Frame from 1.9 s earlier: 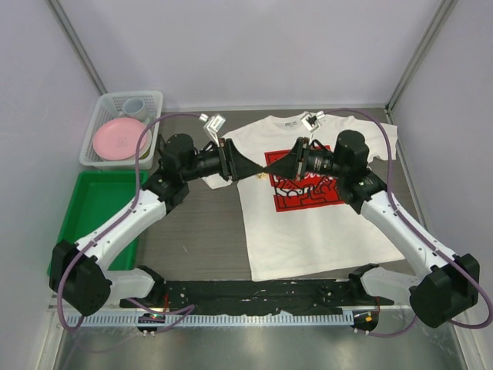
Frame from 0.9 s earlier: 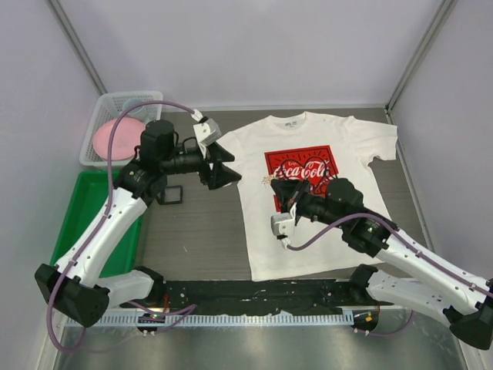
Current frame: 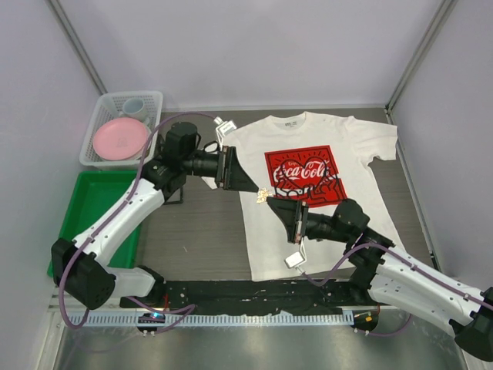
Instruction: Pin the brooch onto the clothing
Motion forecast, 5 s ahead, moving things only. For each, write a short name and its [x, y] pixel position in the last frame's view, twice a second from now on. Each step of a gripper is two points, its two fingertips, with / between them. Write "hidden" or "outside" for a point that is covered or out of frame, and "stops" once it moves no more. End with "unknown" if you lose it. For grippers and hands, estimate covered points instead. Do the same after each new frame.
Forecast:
gold brooch: [263, 196] [265, 195] [265, 189] [248, 152] [243, 150] [238, 148] [237, 148] [247, 154] [257, 172] [257, 187] [255, 194]
robot's left gripper: [255, 186]/[258, 188] [261, 193]/[263, 193] [262, 185]/[262, 185] [243, 152]/[243, 153] [229, 142]/[229, 143] [232, 150]/[232, 150] [238, 153]/[238, 153] [230, 151]/[243, 176] [235, 168]/[238, 178] [243, 186]/[244, 195] [248, 194]/[248, 199]
robot's right gripper: [266, 199]/[266, 199] [267, 199]/[267, 199] [271, 195]/[273, 186] [278, 153]/[300, 130] [254, 144]/[270, 142] [237, 136]/[247, 142] [237, 141]/[240, 143] [253, 135]/[253, 135] [261, 163]/[261, 163] [253, 187]/[253, 187] [250, 191]/[250, 191]

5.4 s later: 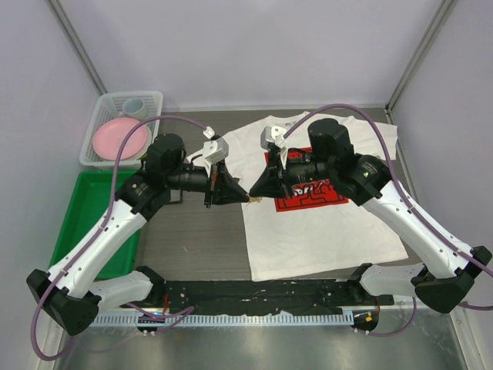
gold brooch: [254, 199] [246, 171] [235, 144] [231, 139] [230, 137] [230, 141] [236, 155] [241, 174] [241, 188] [242, 188] [241, 183]
robot's left gripper: [250, 198]/[250, 199] [245, 177]/[245, 177] [229, 145]/[229, 145] [228, 142]/[228, 143] [227, 141]/[227, 142] [227, 144]/[228, 144] [213, 144]/[223, 164] [226, 176]/[229, 190] [241, 183]/[242, 194] [243, 186]/[245, 194] [244, 190]/[245, 191]
robot's right gripper: [250, 192]/[250, 191] [255, 182]/[263, 162] [262, 140]/[272, 137] [245, 139]/[247, 135] [237, 140]/[238, 139] [236, 141]/[236, 141] [245, 159]/[245, 159] [246, 177]/[246, 177] [245, 189]/[245, 189] [245, 189]/[245, 189] [246, 188]/[248, 178]

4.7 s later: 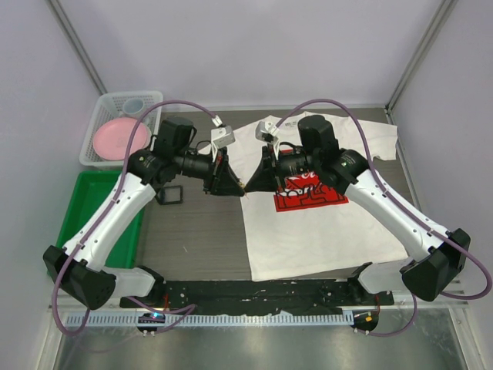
gold brooch: [242, 187] [240, 180] [235, 173] [229, 167] [226, 162] [232, 170] [235, 172] [233, 183] [228, 202] [230, 191] [234, 188]
white Coca-Cola T-shirt: [310, 191] [310, 191] [310, 191] [310, 191] [310, 192] [310, 197] [310, 197] [310, 199] [310, 210] stops
robot's left gripper: [244, 189]/[245, 192] [242, 183]/[242, 184] [229, 160]/[230, 160] [225, 158]/[226, 157] [225, 159]/[226, 159] [233, 168]/[234, 167] [236, 170]/[238, 170] [235, 182]/[236, 181] [229, 201]/[230, 200] [232, 190]/[233, 189] [235, 189]/[236, 188]
robot's right gripper: [245, 188]/[245, 188] [262, 163]/[269, 151] [256, 175]/[262, 166] [251, 183]/[256, 175] [256, 196]/[259, 190] [257, 198]/[260, 188] [272, 167]/[276, 159] [287, 177]/[290, 171] [292, 209]/[295, 203] [280, 176]/[283, 167] [305, 165]/[311, 160]

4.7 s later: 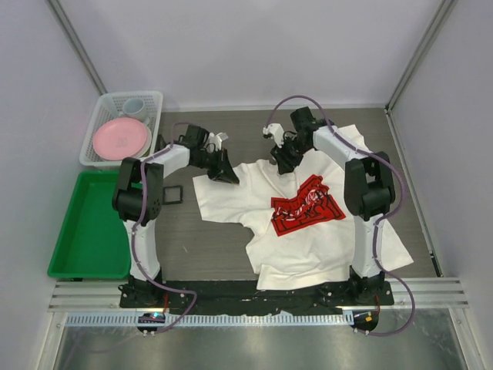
gold brooch: [236, 183] [231, 192] [226, 200] [226, 199] [235, 184] [234, 186] [234, 186] [234, 187] [235, 186] [234, 185] hidden
robot's left gripper: [237, 182]/[238, 182] [229, 195]/[230, 194] [224, 205]/[226, 204] [225, 197]/[227, 196] [237, 184]/[238, 184] stops
robot's right gripper: [282, 172]/[285, 166] [328, 163]/[335, 159] [346, 183]/[352, 180] [332, 177]/[341, 168] [276, 178]/[275, 165] [258, 189]/[257, 183] [256, 199]/[254, 192] [256, 198]/[256, 198] [256, 198]/[255, 192] [256, 200]/[254, 193] [254, 197]/[254, 197]

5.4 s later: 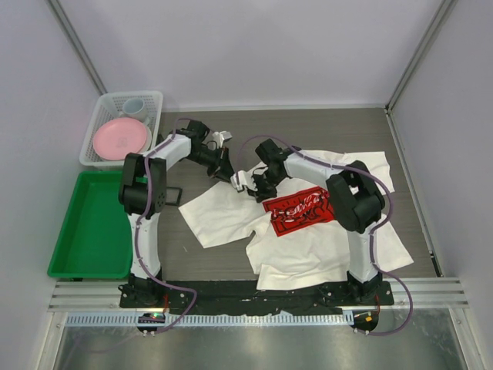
robot's left gripper: [238, 183]/[239, 182] [246, 184]/[247, 183] [248, 187]/[249, 186] [251, 188]/[252, 187] [252, 187]/[252, 186] [251, 188]/[252, 187] [251, 188]/[252, 187] [251, 189]/[252, 188] [252, 191]/[253, 190] stops

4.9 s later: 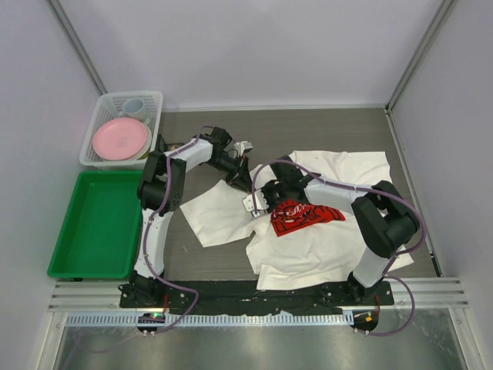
robot's left gripper: [255, 193]/[256, 192] [255, 196]/[256, 195] [255, 197]/[255, 196] [254, 197]/[255, 196] [255, 197]/[255, 196] [255, 198]/[256, 197] [255, 200]/[256, 199] [256, 201]/[257, 200] [256, 202]/[257, 202] stops

